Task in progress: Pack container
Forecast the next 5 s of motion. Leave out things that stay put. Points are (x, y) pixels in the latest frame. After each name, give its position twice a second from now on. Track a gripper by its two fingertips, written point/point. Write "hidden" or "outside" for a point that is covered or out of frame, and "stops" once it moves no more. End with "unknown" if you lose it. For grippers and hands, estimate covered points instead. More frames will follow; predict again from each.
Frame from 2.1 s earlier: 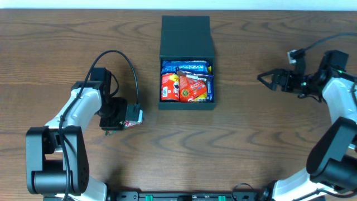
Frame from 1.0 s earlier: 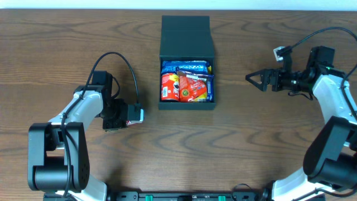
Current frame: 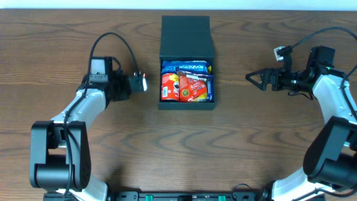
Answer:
red and green KitKat bar: (127, 81) (170, 51) (204, 89) (196, 83) (195, 82) (195, 81) (194, 80) (194, 80) (191, 81) (187, 85) (182, 87)
dark green box with hinged lid: (186, 64) (186, 64) (186, 64) (186, 64) (186, 64) (186, 64) (186, 64) (186, 64) (183, 65) (178, 67) (175, 69)
robot's left gripper: (129, 79)/(129, 83) (171, 52)/(173, 57) (205, 88)/(204, 93) (196, 87)/(195, 92) (194, 59)/(197, 79) (184, 49)/(186, 53) (140, 60)/(140, 60) (155, 82)/(156, 82) (156, 91)/(156, 91) (151, 96)/(151, 96) (144, 94)/(145, 93)
robot's right gripper: (247, 76)/(260, 75) (247, 74)/(259, 76) (255, 73)/(267, 75) (260, 73)/(270, 75) (260, 73)/(270, 75) (265, 68)/(266, 68) (238, 66)/(238, 66) (219, 78)/(219, 78) (210, 84)/(210, 84) (205, 90)/(205, 90) (200, 93)/(200, 93)

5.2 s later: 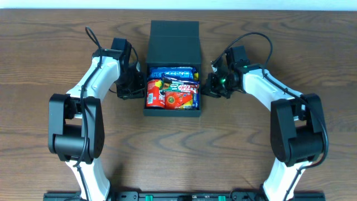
dark green box with hinged lid: (173, 69) (173, 69) (173, 69) (173, 69) (173, 69) (174, 69) (174, 65) (175, 58) (178, 56) (178, 63) (175, 82)
robot's left gripper: (145, 96)/(145, 96) (131, 75)/(131, 75) (124, 63)/(124, 63) (137, 47)/(138, 47) (141, 58)/(141, 58) (149, 57)/(149, 57) (151, 52)/(152, 52) (153, 47)/(153, 47) (153, 39)/(153, 39) (152, 38)/(152, 38) (151, 42)/(151, 42)
robot's right gripper: (200, 92)/(200, 92) (211, 85)/(211, 85) (224, 69)/(224, 69) (214, 53)/(214, 53) (203, 59)/(203, 59) (197, 61)/(197, 61) (194, 48)/(194, 48) (194, 41)/(194, 41) (193, 35)/(193, 35) (189, 35)/(189, 35) (187, 37)/(187, 37)

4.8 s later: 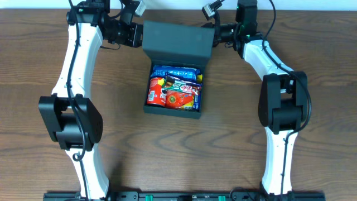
dark green box with hinged lid: (177, 68) (174, 90) (174, 91) (174, 90) (174, 90) (174, 91) (175, 91) (175, 92) (174, 88) stops
robot's left gripper: (151, 39)/(151, 39) (148, 44)/(148, 44) (144, 43)/(144, 43) (147, 45)/(147, 45) (165, 63)/(165, 64) (170, 92)/(170, 93) (172, 103)/(172, 103) (173, 103)/(173, 103) (173, 102)/(173, 102) (169, 99)/(170, 99) (133, 79)/(149, 91)
robot's right gripper: (187, 37)/(187, 37) (184, 38)/(184, 38) (189, 44)/(189, 44) (221, 39)/(221, 39) (245, 65)/(245, 65) (235, 110)/(235, 110) (222, 130)/(222, 130) (193, 130)/(193, 130) (195, 115)/(195, 115) (195, 117)/(195, 117) (216, 111)/(241, 110)

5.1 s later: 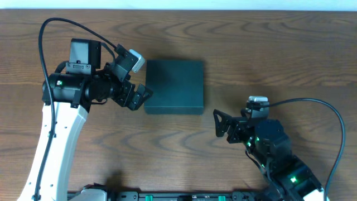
robot's left gripper: (131, 77)/(151, 93) (125, 79)/(147, 94) (112, 81)/(137, 96) (82, 115)/(115, 129) (90, 127)/(121, 135) (95, 120)/(123, 124) (93, 120)/(122, 123) stops
robot's right gripper: (215, 111)/(241, 111) (214, 114)/(239, 114) (212, 117)/(238, 118) (211, 120)/(237, 121) (211, 120)/(237, 121) (211, 120)/(237, 121) (211, 120)/(237, 121) (212, 119)/(238, 120) (235, 126)/(263, 123) (233, 129)/(260, 123) (233, 129)/(260, 123)

